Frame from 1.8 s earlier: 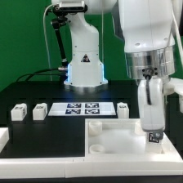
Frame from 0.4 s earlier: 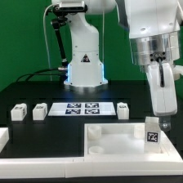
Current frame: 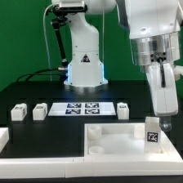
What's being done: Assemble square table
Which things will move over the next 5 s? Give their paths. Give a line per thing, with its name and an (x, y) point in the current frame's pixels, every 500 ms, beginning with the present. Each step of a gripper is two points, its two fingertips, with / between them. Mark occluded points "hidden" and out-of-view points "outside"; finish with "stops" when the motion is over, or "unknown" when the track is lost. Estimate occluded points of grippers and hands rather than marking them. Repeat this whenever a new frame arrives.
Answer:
white tagged table leg: (123, 111) (123, 111) (123, 111) (123, 111) (123, 111) (123, 111) (123, 111) (123, 111) (123, 111) (122, 110) (120, 105)
gripper: (162, 116)/(166, 128) (162, 110)/(174, 120) (160, 110)/(181, 117) (140, 115)/(166, 118) (134, 117)/(162, 117) (122, 114)/(147, 112) (120, 114)/(145, 112) (114, 107)/(136, 105) (112, 108)/(134, 106) (111, 112)/(133, 112) (116, 112)/(127, 112)

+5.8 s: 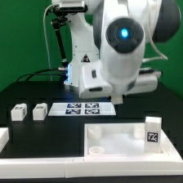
white tagged table leg: (116, 97) (116, 94) (114, 92) (102, 95) (94, 100) (92, 107) (96, 112) (103, 113) (98, 116) (96, 121) (97, 127)
gripper: (112, 102)/(122, 101) (111, 97)/(122, 96) (107, 92)/(119, 90) (100, 94)/(112, 93) (83, 91)/(98, 92) (75, 95)/(90, 96) (91, 105)/(106, 106) (93, 107)/(108, 107) (81, 113)/(96, 111) (89, 116)/(103, 115) (87, 123)/(102, 122)

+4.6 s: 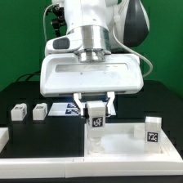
white tagged table leg: (96, 122) (97, 128) (98, 131) (98, 134) (98, 134) (98, 134) (98, 134) (97, 134) (96, 134) (98, 135) (98, 135)
gripper: (87, 117)/(102, 116) (88, 123)/(102, 122) (89, 126)/(103, 125) (81, 127)/(111, 125) (80, 127)/(112, 125) (87, 125)/(120, 121) (86, 130)/(118, 123) (87, 131)/(113, 125) (89, 129)/(104, 128) (96, 129)/(104, 132) (93, 129)/(106, 133)

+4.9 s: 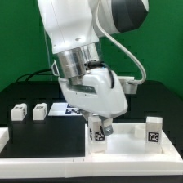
gripper: (97, 129)/(104, 133) (84, 131)/(112, 130) (80, 135)/(112, 128) (89, 133)/(105, 130) (89, 131)/(101, 133) (91, 130)/(97, 133) (86, 130)/(112, 132) (79, 134)/(111, 129) (82, 134)/(110, 129) (89, 132)/(103, 131) (91, 130)/(97, 134)

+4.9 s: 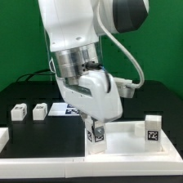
gripper: (91, 130)/(99, 133) (93, 130)/(98, 134) (85, 130)/(112, 132) (84, 133)/(116, 128) (89, 132)/(109, 130) (93, 130)/(107, 132) (97, 130)/(105, 134) (100, 129)/(99, 134) (101, 130)/(96, 136) (104, 127)/(93, 139) (107, 113)/(99, 124)

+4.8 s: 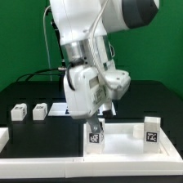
gripper: (107, 122)/(98, 134) (107, 113)/(99, 123) (105, 113)/(101, 123) (97, 111)/(109, 115) (89, 110)/(114, 109) (82, 114)/(112, 110) (65, 132)/(95, 128) (68, 135)/(97, 131) (71, 145)/(101, 142) (82, 144)/(90, 143) (85, 144)/(87, 144)

